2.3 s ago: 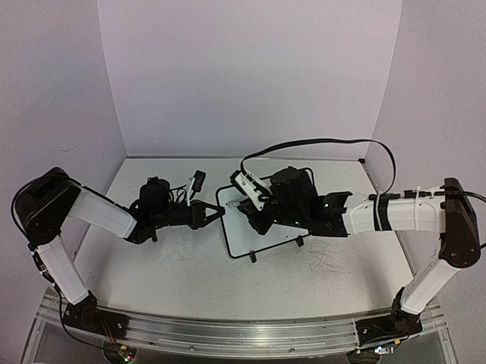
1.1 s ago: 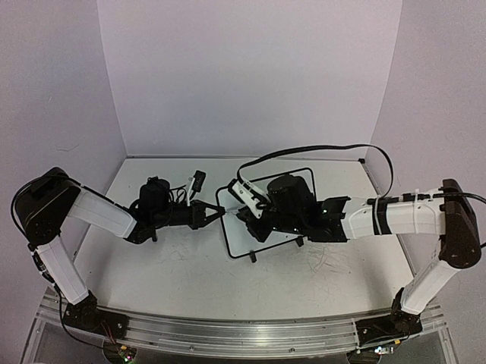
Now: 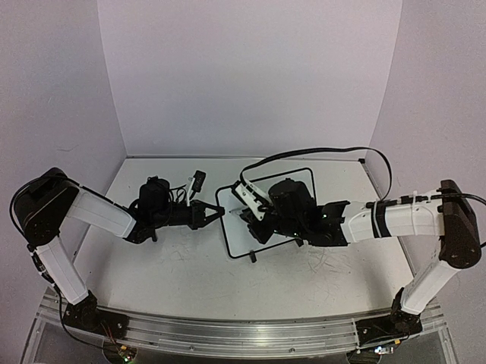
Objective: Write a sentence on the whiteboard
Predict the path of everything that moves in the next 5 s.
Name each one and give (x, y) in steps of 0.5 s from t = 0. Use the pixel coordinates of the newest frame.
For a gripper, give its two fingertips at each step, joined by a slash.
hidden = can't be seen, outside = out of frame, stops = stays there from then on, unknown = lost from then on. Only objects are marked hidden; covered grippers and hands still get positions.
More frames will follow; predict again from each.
whiteboard marker: (245, 211) (245, 211) (245, 211) (244, 211) (243, 211) (242, 213) (243, 215) (244, 220) (243, 223) (243, 221) (244, 218)
right gripper: (239, 215)/(241, 209) (238, 215)/(241, 209) (238, 215)/(241, 209) (238, 215)/(241, 209) (238, 216)/(241, 210) (237, 218)/(240, 212) (237, 220)/(240, 213) (238, 225)/(241, 219) (237, 228)/(240, 222) (238, 226)/(241, 220) (239, 222)/(242, 215)

